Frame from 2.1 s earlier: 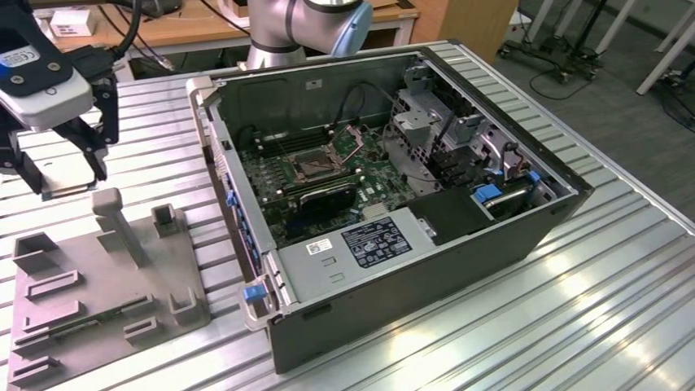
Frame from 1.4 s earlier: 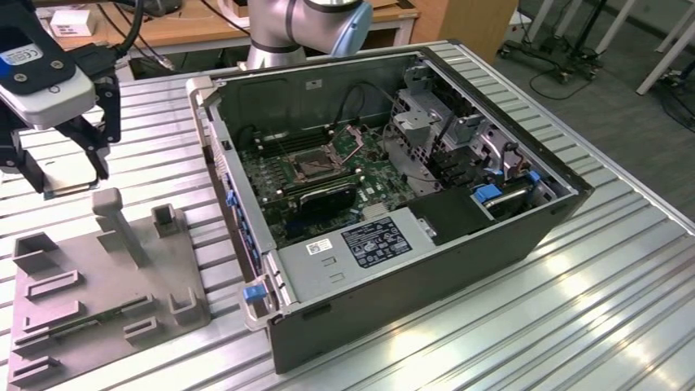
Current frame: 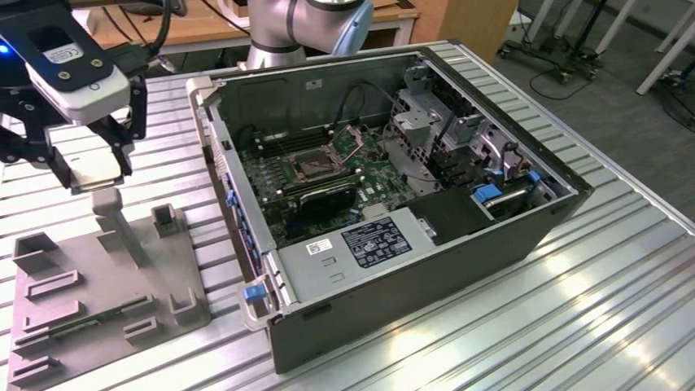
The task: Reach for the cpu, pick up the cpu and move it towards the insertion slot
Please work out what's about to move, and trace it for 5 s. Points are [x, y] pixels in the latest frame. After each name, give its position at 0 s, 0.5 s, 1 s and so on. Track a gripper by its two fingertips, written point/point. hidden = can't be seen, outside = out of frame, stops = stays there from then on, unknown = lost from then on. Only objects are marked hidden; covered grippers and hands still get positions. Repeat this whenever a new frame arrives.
square silver CPU: [94, 171] [109, 169] [118, 168] [123, 167] [128, 167] [132, 166] [136, 166] [142, 165] [146, 165] [150, 164] [156, 164]
gripper: [127, 170]/[77, 180] [135, 168]/[86, 179] [148, 167]/[101, 177] [152, 166]/[105, 177] [156, 166]/[109, 176] [160, 166]/[114, 176] [164, 165]/[118, 175] [170, 165]/[125, 174] [174, 164]/[129, 174] [177, 164]/[132, 173] [181, 164]/[137, 173]

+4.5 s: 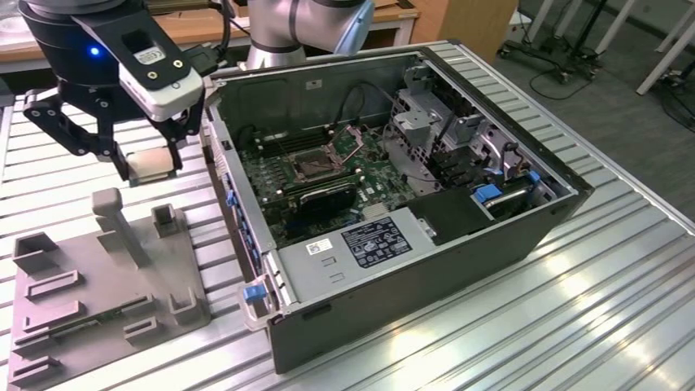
square silver CPU: [150, 164] [156, 164] [162, 163] [166, 162] [171, 162] [178, 162] [184, 161] [190, 160] [197, 160] stops
gripper: [177, 164]/[132, 173] [181, 164]/[137, 173] [185, 163]/[141, 173] [192, 163]/[149, 172] [199, 162]/[156, 171] [202, 161]/[160, 170] [208, 161]/[166, 170] [216, 160]/[175, 169] [221, 159]/[180, 168] stops

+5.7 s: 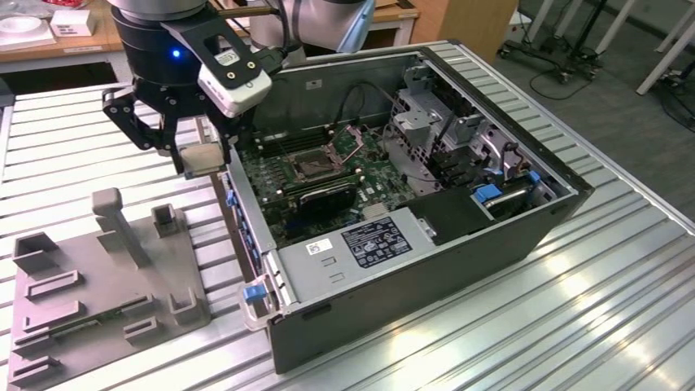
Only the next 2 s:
square silver CPU: [202, 159] [205, 155] [219, 151] [238, 146] [254, 142]
gripper: [225, 159]/[185, 167] [227, 155]/[187, 164] [242, 151]/[203, 159] [263, 147]/[226, 155] [274, 144]/[239, 152]

